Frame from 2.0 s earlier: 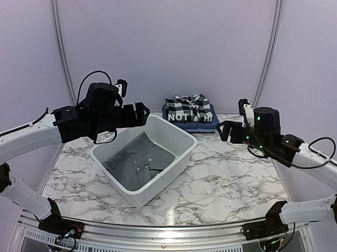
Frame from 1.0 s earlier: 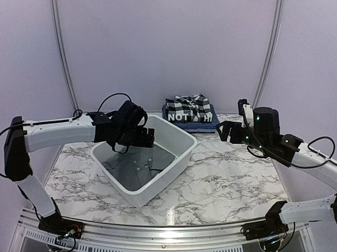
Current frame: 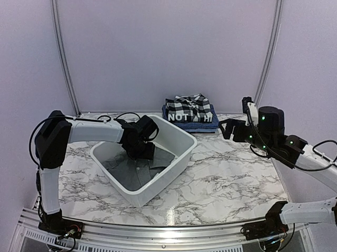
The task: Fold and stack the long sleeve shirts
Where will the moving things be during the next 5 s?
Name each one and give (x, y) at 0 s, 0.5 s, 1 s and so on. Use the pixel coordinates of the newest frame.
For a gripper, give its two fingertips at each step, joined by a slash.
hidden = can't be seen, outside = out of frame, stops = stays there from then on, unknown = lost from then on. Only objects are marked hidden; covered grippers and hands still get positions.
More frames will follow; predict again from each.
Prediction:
grey long sleeve shirt: (140, 163) (138, 163) (138, 160) (138, 137) (158, 104) (205, 95) (224, 157) (221, 169) (221, 181) stops
white plastic laundry basket: (143, 159) (143, 159) (143, 159) (143, 159) (143, 159) (143, 159) (143, 159) (143, 159) (141, 157) (111, 148) (83, 141)
robot's left gripper: (139, 155)/(152, 156) (145, 155)/(145, 155) (143, 140)/(143, 140) (144, 122)/(144, 122) (152, 75)/(152, 75) (210, 59)/(210, 59) (238, 132)/(238, 132) (231, 147)/(232, 147) (207, 151)/(223, 150) (164, 148)/(181, 148) (118, 142)/(134, 139)
robot's right gripper: (220, 123)/(238, 125) (220, 123)/(238, 125) (219, 123)/(237, 125) (216, 126)/(233, 127) (210, 122)/(227, 122) (236, 104)/(254, 109) (261, 107)/(280, 116) (252, 113)/(272, 120) (240, 118)/(261, 123) (237, 119)/(258, 123) (227, 126)/(247, 128)

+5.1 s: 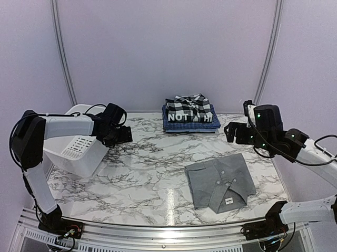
grey long sleeve shirt: (221, 182) (221, 182) (221, 182) (221, 182) (219, 182) (217, 181) (213, 174) (212, 171) (213, 171) (204, 170) (192, 167)
robot's left gripper: (116, 142)/(131, 138) (111, 137)/(126, 133) (119, 132)/(134, 128) (130, 131)/(146, 127) (126, 137)/(142, 133) (125, 137)/(141, 134) (129, 146)/(144, 143) (158, 168)/(174, 168) (182, 178)/(192, 180) (174, 170)/(174, 170) (148, 144)/(148, 144)
robot's right gripper: (225, 129)/(245, 130) (213, 158)/(232, 156) (210, 194)/(228, 188) (210, 212)/(224, 206) (209, 210)/(219, 206) (203, 195)/(203, 195) (204, 147)/(204, 147) (227, 143)/(227, 143) (229, 147)/(229, 147) (231, 146)/(231, 146) (235, 156)/(235, 156)

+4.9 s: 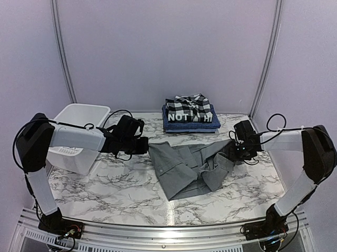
grey long sleeve shirt: (191, 167) (198, 165) (201, 166) (201, 166) (201, 167) (203, 167) (194, 165) (185, 163) (183, 163) (182, 164) (177, 170)
robot's left gripper: (148, 147)/(148, 147) (150, 135)/(158, 135) (158, 144)/(173, 146) (180, 163)/(196, 171) (182, 169)/(191, 175) (160, 157)/(160, 157) (128, 170)/(130, 170) (119, 169)/(130, 168) (142, 160)/(153, 159) (143, 166)/(154, 166) (134, 174)/(145, 173)
robot's right gripper: (234, 156)/(234, 156) (235, 150)/(244, 152) (228, 141)/(243, 141) (212, 156)/(228, 153) (227, 172)/(239, 171) (238, 166)/(243, 167) (236, 165)/(242, 166) (236, 163)/(246, 163) (218, 146)/(230, 145) (211, 163)/(221, 163) (213, 169)/(223, 168)

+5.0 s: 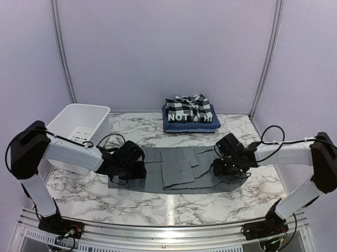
grey long sleeve shirt: (177, 170) (176, 171) (176, 171) (176, 171) (176, 170) (176, 169) (176, 169) (177, 167) (179, 165) (180, 161) (180, 160)
robot's left gripper: (134, 174)/(145, 173) (134, 171)/(147, 170) (136, 165)/(153, 164) (142, 158)/(160, 157) (143, 153)/(160, 152) (144, 148)/(161, 151) (147, 142)/(160, 144) (155, 137)/(155, 137) (154, 110)/(154, 110) (154, 99)/(154, 99) (154, 97)/(154, 97)
robot's right gripper: (213, 170)/(224, 169) (191, 153)/(200, 153) (187, 161)/(195, 161) (187, 155)/(187, 155) (162, 144)/(162, 144) (155, 137)/(155, 137) (155, 137)/(155, 137) (161, 131)/(165, 132) (218, 135)/(226, 138) (244, 162)/(250, 166) (240, 161)/(243, 163)

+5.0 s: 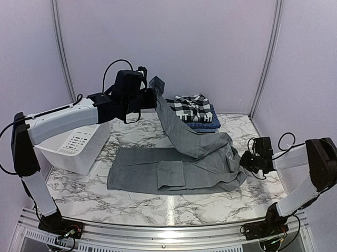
grey long sleeve shirt: (180, 160) (189, 155) (196, 151) (196, 158) (195, 162) (195, 163) (195, 163) (184, 172) stops
robot's left gripper: (154, 96)/(154, 96) (150, 76)/(150, 76) (153, 72)/(153, 72) (195, 95)/(195, 95) (197, 149)/(202, 149) (158, 148)/(170, 147) (146, 181)/(153, 181) (129, 183)/(136, 183) (134, 179)/(142, 179) (127, 183)/(135, 182) (126, 186)/(134, 185)
robot's right gripper: (241, 161)/(243, 162) (251, 143)/(251, 143) (252, 143)/(254, 144) (238, 121)/(250, 125) (227, 130)/(240, 132) (205, 149)/(218, 148) (210, 167)/(222, 167) (202, 181)/(215, 180) (187, 178)/(198, 176) (177, 186)/(187, 184) (180, 188)/(184, 187)

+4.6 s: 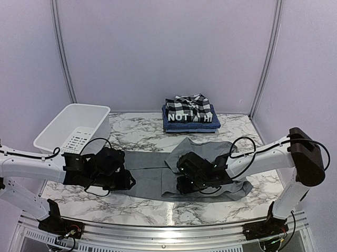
grey long sleeve shirt: (183, 173) (183, 173) (183, 173) (183, 173) (183, 173) (183, 174) (183, 175) (183, 180) (183, 181) stops
robot's left gripper: (127, 183)/(135, 183) (126, 187)/(134, 185) (135, 190)/(144, 192) (144, 187)/(155, 192) (147, 182)/(158, 186) (155, 180)/(155, 180) (154, 194)/(154, 194) (152, 220)/(152, 220) (138, 225)/(138, 225) (117, 208)/(128, 209) (131, 141)/(150, 143)
robot's right gripper: (177, 187)/(187, 185) (178, 185)/(178, 185) (162, 187)/(162, 187) (149, 178)/(149, 178) (148, 177)/(148, 177) (152, 172)/(159, 172) (194, 158)/(210, 158) (190, 167)/(202, 164) (193, 154)/(193, 154) (190, 121)/(190, 121) (184, 114)/(184, 114)

